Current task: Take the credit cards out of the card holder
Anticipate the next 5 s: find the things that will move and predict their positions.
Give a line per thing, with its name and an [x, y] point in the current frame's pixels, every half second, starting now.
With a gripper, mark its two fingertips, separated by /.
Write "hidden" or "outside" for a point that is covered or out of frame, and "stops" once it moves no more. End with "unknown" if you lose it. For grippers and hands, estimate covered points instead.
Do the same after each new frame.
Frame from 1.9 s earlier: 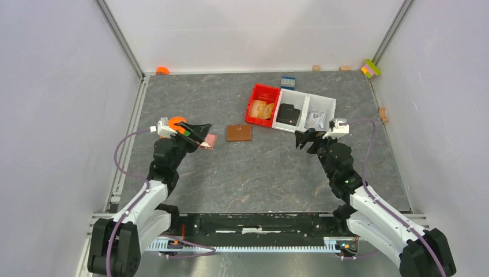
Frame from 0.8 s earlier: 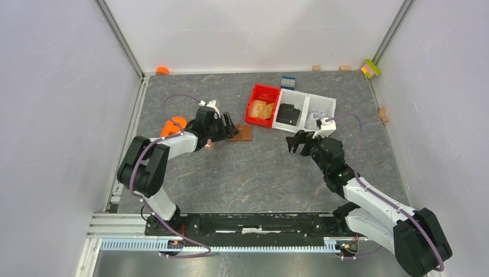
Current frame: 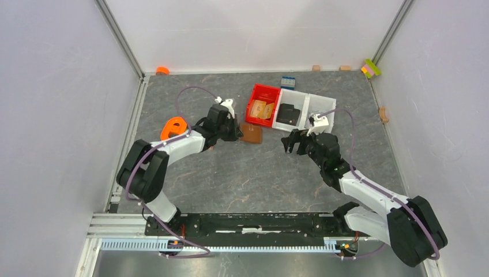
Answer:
brown leather card holder: [250, 133] hidden hidden [283, 156] [281, 155] [278, 155] [275, 156] [272, 156] stops
robot's left gripper: [242, 135]/[242, 135] [257, 144]/[257, 144] [276, 151]/[277, 152] [272, 155]/[279, 167] [255, 143]/[266, 149] [261, 153]/[270, 156] [262, 152]/[271, 153] [260, 152]/[269, 152] [261, 153]/[268, 152] [261, 153]/[268, 152] [256, 145]/[266, 145]
robot's right gripper: [283, 138]/[300, 136] [279, 140]/[296, 137] [309, 131]/[328, 137] [313, 132]/[331, 140] [287, 143]/[303, 146] [285, 152]/[293, 154] [281, 150]/[281, 150] [280, 151]/[280, 151] [277, 150]/[288, 151] [278, 149]/[278, 149] [276, 146]/[276, 146]

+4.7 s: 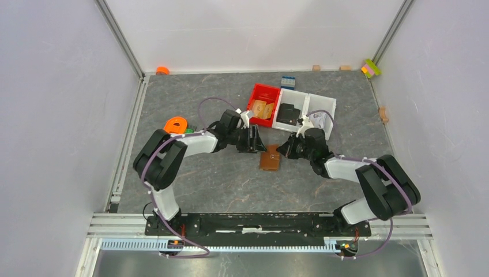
brown leather card holder: [270, 158] [269, 151] [267, 148] [262, 148] [259, 147] [258, 147] [255, 146] stops
robot's left gripper: [257, 151]/[266, 150] [255, 145]/[264, 145] [262, 137]/[266, 140] [264, 140]/[264, 140] [257, 137]/[257, 137] [257, 140]/[257, 140] [253, 136]/[253, 136] stops
robot's right gripper: [277, 149]/[277, 149] [275, 142]/[275, 142] [274, 139]/[274, 139] [272, 141]/[280, 136] [263, 148]/[276, 139] [260, 147]/[274, 139] [273, 139]/[292, 135] [263, 144]/[278, 135] [263, 145]/[275, 139] [270, 143]/[270, 143] [264, 146]/[274, 141]

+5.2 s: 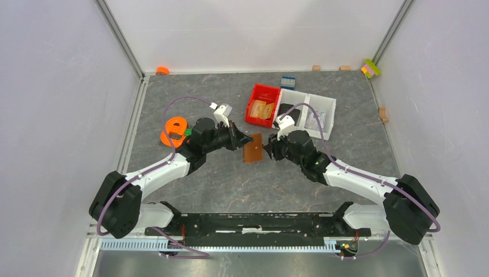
brown leather card holder: [253, 148] [253, 150] [260, 150] [268, 151] [276, 151] [285, 149] [289, 147] stops
robot's left gripper: [251, 138]/[251, 138] [248, 138]/[251, 138] [242, 141]/[253, 141] [247, 143]/[258, 144] [248, 141]/[260, 143] [255, 147]/[266, 149] [258, 152]/[270, 154] stops
robot's right gripper: [265, 146]/[271, 143] [267, 146]/[267, 146] [267, 146]/[267, 146] [272, 143]/[272, 143] [285, 138]/[285, 138] [291, 136]/[291, 136] [297, 130]/[297, 130] [311, 130]/[311, 130] [298, 134]/[314, 133] [295, 141]/[305, 139] [296, 141]/[296, 140]

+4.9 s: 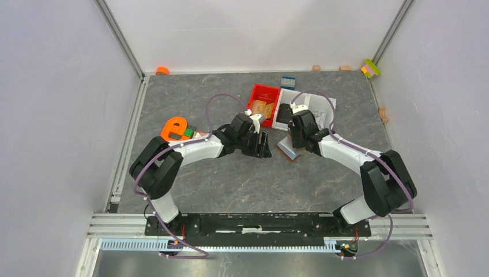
brown leather card holder: [293, 146] [281, 145] [281, 139] [281, 133] [281, 128] [278, 130] [275, 132] [274, 133] [274, 135] [273, 139] [269, 144]
robot's left gripper: [259, 153]/[270, 156] [257, 148]/[269, 151] [253, 142]/[264, 144] [252, 141]/[261, 143] [256, 136]/[262, 140] [254, 136]/[259, 139] [253, 134]/[257, 139] [256, 137]/[256, 138] [256, 139]/[256, 139] [257, 144]/[257, 144] [256, 148]/[256, 148]
robot's right gripper: [296, 141]/[299, 140] [288, 142]/[288, 142] [286, 139]/[286, 139] [290, 134]/[290, 134] [291, 131]/[291, 131] [289, 133]/[289, 133] [287, 135]/[287, 135] [287, 135]/[287, 135] [283, 135]/[286, 133] [265, 150]/[277, 148] [261, 155]/[273, 152]

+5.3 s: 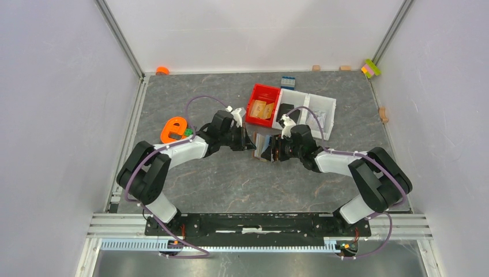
brown leather card holder: [267, 147] [267, 148] [268, 149] [269, 149] [268, 149] [269, 145] [272, 139] stops
robot's left gripper: [255, 148]/[255, 148] [255, 148]/[255, 148] [256, 148]/[256, 148] [255, 148]/[261, 148] [260, 150]/[261, 150] [260, 144]/[260, 144] [262, 140]/[262, 140] stops
robot's right gripper: [263, 155]/[273, 152] [275, 145]/[290, 143] [272, 144]/[280, 142] [268, 153]/[271, 152] [268, 153]/[270, 152] [271, 146]/[273, 145] [271, 141]/[273, 140] [269, 140]/[271, 138] [270, 141]/[271, 139] [270, 141]/[271, 140] [268, 144]/[268, 144]

